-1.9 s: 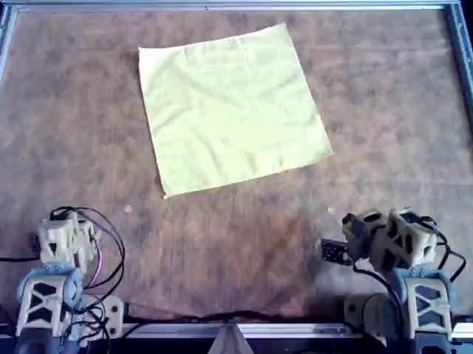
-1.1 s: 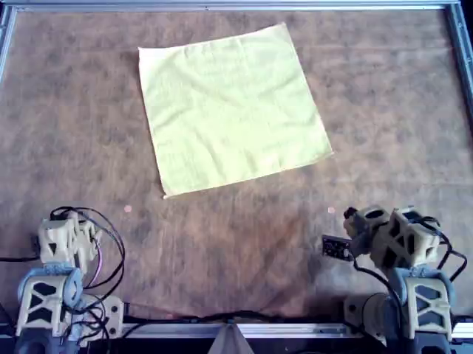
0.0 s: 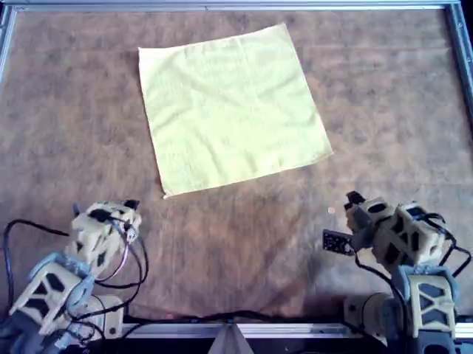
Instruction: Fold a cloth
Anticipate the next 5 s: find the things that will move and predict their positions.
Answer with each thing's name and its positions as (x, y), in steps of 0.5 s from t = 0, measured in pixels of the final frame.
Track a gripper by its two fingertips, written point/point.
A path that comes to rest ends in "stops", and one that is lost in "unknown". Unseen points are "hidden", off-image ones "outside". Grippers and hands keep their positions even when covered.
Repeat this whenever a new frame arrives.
pale yellow cloth: (230, 110) (230, 110) (230, 110) (230, 110) (230, 110) (230, 110) (230, 110) (230, 110) (230, 111) (235, 120) (237, 132)
left gripper: (135, 201)/(132, 220) (164, 186)/(158, 206) (173, 189)/(166, 208) (179, 181)/(173, 201) (179, 174)/(174, 194) (176, 167)/(171, 188) (175, 167)/(171, 185) (173, 175)/(171, 182) (172, 178)/(171, 181) (166, 180)/(165, 184) (159, 189)/(158, 193)
right gripper: (350, 193)/(345, 206) (343, 192)/(341, 209) (332, 169)/(334, 184) (318, 161)/(322, 175) (311, 153)/(316, 166) (309, 145)/(314, 159) (308, 146)/(314, 156) (311, 151)/(314, 156) (312, 155)/(315, 159) (315, 170)/(317, 174) (313, 187)/(313, 191)

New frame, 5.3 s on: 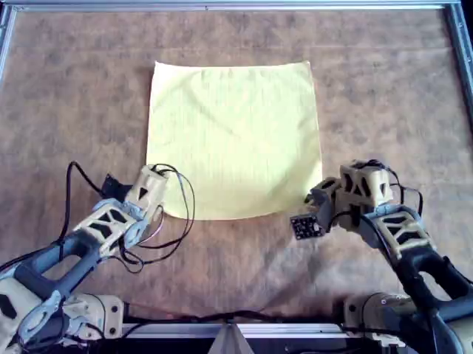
pale yellow cloth: (234, 142) (230, 132) (229, 120) (229, 109) (229, 105) stops
left gripper: (156, 199)/(154, 203) (149, 176)/(148, 179) (146, 143)/(145, 147) (146, 104)/(146, 108) (150, 86)/(150, 90) (149, 79)/(150, 87) (149, 73)/(150, 87) (147, 74)/(148, 91) (115, 72)/(120, 90) (80, 118)/(91, 135) (79, 165)/(89, 182)
right gripper: (306, 198)/(306, 202) (307, 180)/(307, 185) (306, 144)/(305, 148) (305, 100)/(303, 104) (306, 86)/(303, 91) (313, 78)/(308, 88) (314, 84)/(309, 98) (317, 93)/(313, 108) (334, 112)/(330, 126) (350, 143)/(344, 156) (351, 171)/(346, 184)

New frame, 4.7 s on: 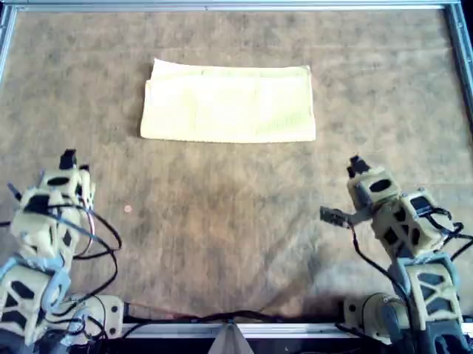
left gripper: (70, 150)/(84, 167) (85, 175)/(93, 192) (100, 190)/(102, 209) (121, 169)/(121, 188) (137, 152)/(136, 171) (144, 142)/(143, 160) (152, 132)/(150, 150) (158, 122)/(155, 140) (157, 118)/(154, 133) (153, 123)/(152, 131) (152, 129)/(151, 133)
right gripper: (353, 156)/(347, 169) (350, 180)/(345, 194) (345, 192)/(342, 206) (339, 177)/(336, 192) (331, 162)/(329, 178) (320, 147)/(320, 162) (309, 132)/(312, 147) (302, 122)/(307, 137) (301, 120)/(306, 134) (301, 121)/(305, 130) (303, 132)/(305, 136)

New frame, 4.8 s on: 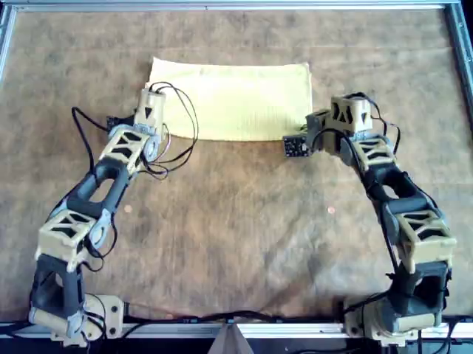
pale yellow cloth: (228, 102) (229, 113) (226, 130) (225, 142) (226, 151) (224, 155) stops
left gripper: (152, 126)/(152, 131) (151, 133)/(150, 137) (143, 146)/(143, 151) (143, 160)/(142, 164) (141, 170)/(141, 177) (122, 170)/(122, 190) (100, 172)/(104, 193) (100, 175)/(105, 193) stops
right gripper: (302, 126)/(305, 130) (304, 142)/(306, 146) (305, 156)/(307, 160) (306, 168)/(308, 172) (309, 176)/(311, 182) (317, 175)/(319, 189) (328, 191)/(326, 204) (331, 185)/(327, 197) (330, 183)/(326, 195) (321, 185)/(321, 199) (313, 185)/(316, 200)

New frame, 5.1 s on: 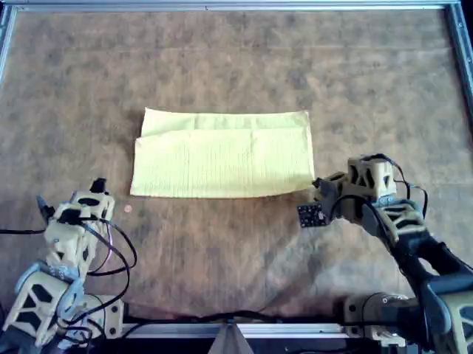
pale yellow cloth: (224, 156) (224, 156) (224, 156) (224, 156) (224, 156) (219, 153) (214, 151) (209, 148) (184, 149) (180, 153) (180, 153)
left gripper: (101, 178)/(106, 195) (101, 178)/(106, 195) (106, 189)/(108, 207) stops
right gripper: (313, 182)/(316, 198) (314, 185)/(317, 201) (315, 181)/(318, 198) (298, 180)/(304, 195) (297, 178)/(303, 193) (280, 164)/(284, 175) (262, 149)/(265, 157) (245, 135)/(245, 139) (174, 142)/(174, 146) (154, 179)/(155, 184) (147, 175)/(154, 184)

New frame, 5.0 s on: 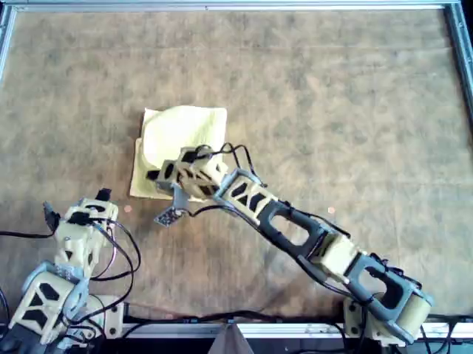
left gripper: (106, 189)/(108, 207) (99, 188)/(101, 207) (93, 187)/(95, 206) (86, 187)/(88, 206) (70, 192)/(73, 208) (64, 200)/(67, 212) (73, 213)/(75, 220) (78, 220)/(79, 224) (77, 222)/(78, 226) stops
right gripper: (147, 175)/(154, 184) (186, 158)/(193, 168) (225, 142)/(232, 153) (265, 125)/(271, 138) (340, 146)/(344, 156) (366, 169)/(365, 175) (370, 172)/(366, 176) (371, 177)/(368, 181) (366, 194)/(363, 198) (361, 210)/(359, 214) (360, 213)/(358, 218)

